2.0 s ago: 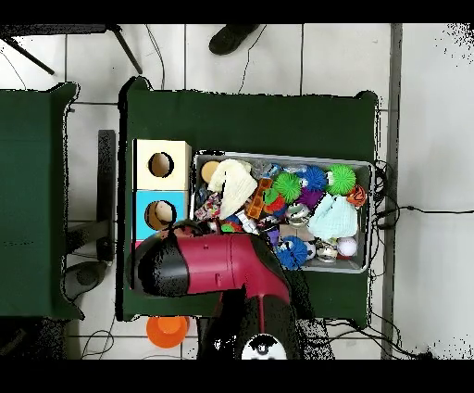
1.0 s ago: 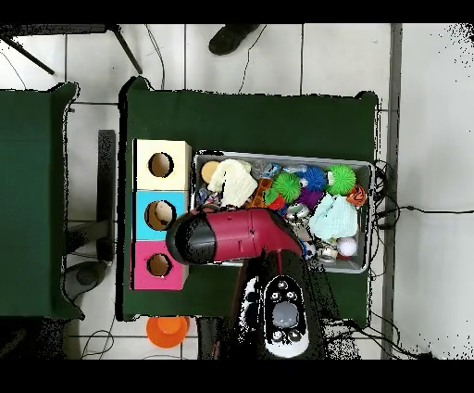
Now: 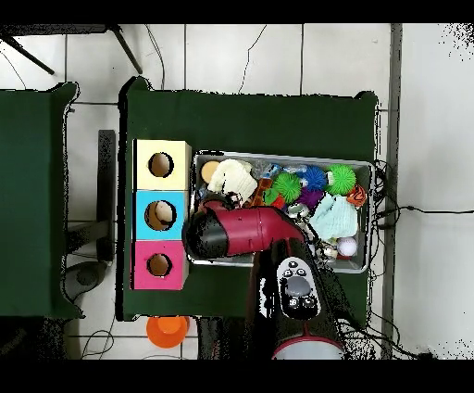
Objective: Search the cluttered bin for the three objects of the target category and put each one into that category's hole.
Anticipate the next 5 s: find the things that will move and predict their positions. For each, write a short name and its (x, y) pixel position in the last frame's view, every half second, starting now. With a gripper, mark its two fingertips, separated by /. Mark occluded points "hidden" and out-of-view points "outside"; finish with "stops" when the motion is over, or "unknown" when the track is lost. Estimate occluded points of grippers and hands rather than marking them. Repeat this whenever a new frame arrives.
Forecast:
gripper: (217, 197)/(232, 193) (216, 202)/(230, 198) (213, 203)/(227, 200) (210, 203)/(223, 199) (207, 207)/(221, 204) (205, 211)/(218, 208) (211, 210)/(211, 210) (211, 209)/(211, 209) (208, 214)/(209, 214) (205, 211)/(206, 211) (202, 193)/(202, 193)

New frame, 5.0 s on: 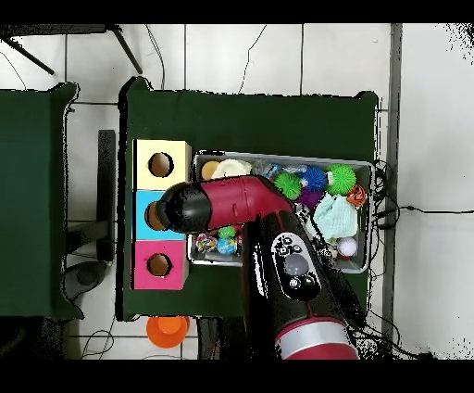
gripper: (203, 197)/(203, 197) (196, 182)/(196, 182) (187, 171)/(187, 171) (176, 154)/(176, 154) (167, 163)/(167, 163) (166, 164)/(166, 164) (166, 164)/(166, 164) (166, 164)/(166, 164) (159, 167)/(171, 162) stops

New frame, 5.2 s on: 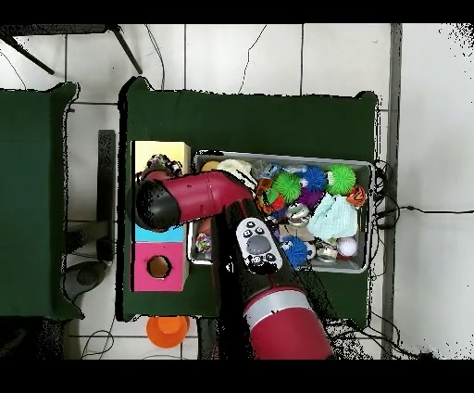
gripper: (157, 168)/(170, 163) (156, 170)/(168, 165) (156, 170)/(168, 165) (156, 170)/(168, 165) (157, 169)/(167, 166) (159, 164)/(159, 164) (158, 163)/(158, 163) (156, 161)/(156, 161) (156, 164)/(156, 164) (162, 170)/(162, 170) (167, 167)/(167, 167)

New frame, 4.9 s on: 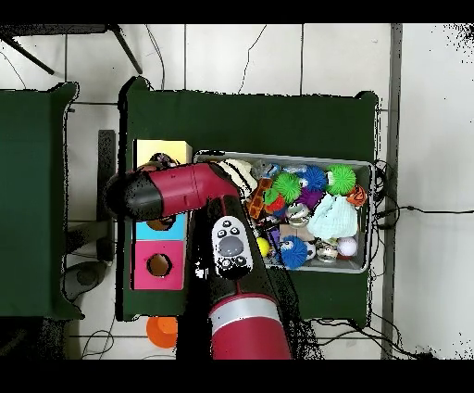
gripper: (167, 167)/(167, 167) (169, 165)/(169, 165) (169, 163)/(169, 163) (168, 160)/(168, 160) (170, 161)/(170, 161) (180, 159)/(180, 159) (216, 167)/(216, 167) (237, 191)/(237, 191) (225, 211)/(225, 211) (206, 229)/(206, 229) (205, 237)/(211, 234)

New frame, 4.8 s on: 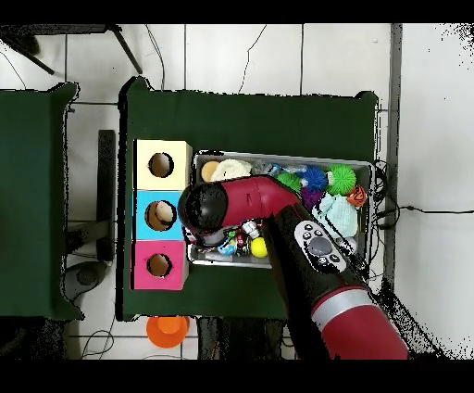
gripper: (206, 234)/(206, 234) (203, 240)/(216, 233) (204, 234)/(217, 227) (201, 226)/(214, 219) (201, 232)/(213, 225) (203, 241)/(214, 233) (201, 244)/(213, 236) (205, 247)/(215, 240) (207, 245)/(214, 240) (211, 242)/(211, 242) (212, 239)/(213, 239)

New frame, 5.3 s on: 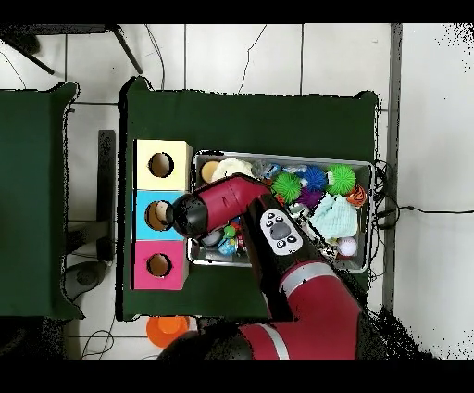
gripper: (215, 231)/(215, 231) (217, 221)/(217, 221) (205, 206)/(206, 206) (201, 185)/(202, 184) (199, 164)/(200, 163) (178, 154)/(179, 153) (169, 164)/(170, 163) (166, 168)/(166, 168) (165, 168)/(166, 168) (155, 172)/(169, 166) (154, 173)/(168, 167)

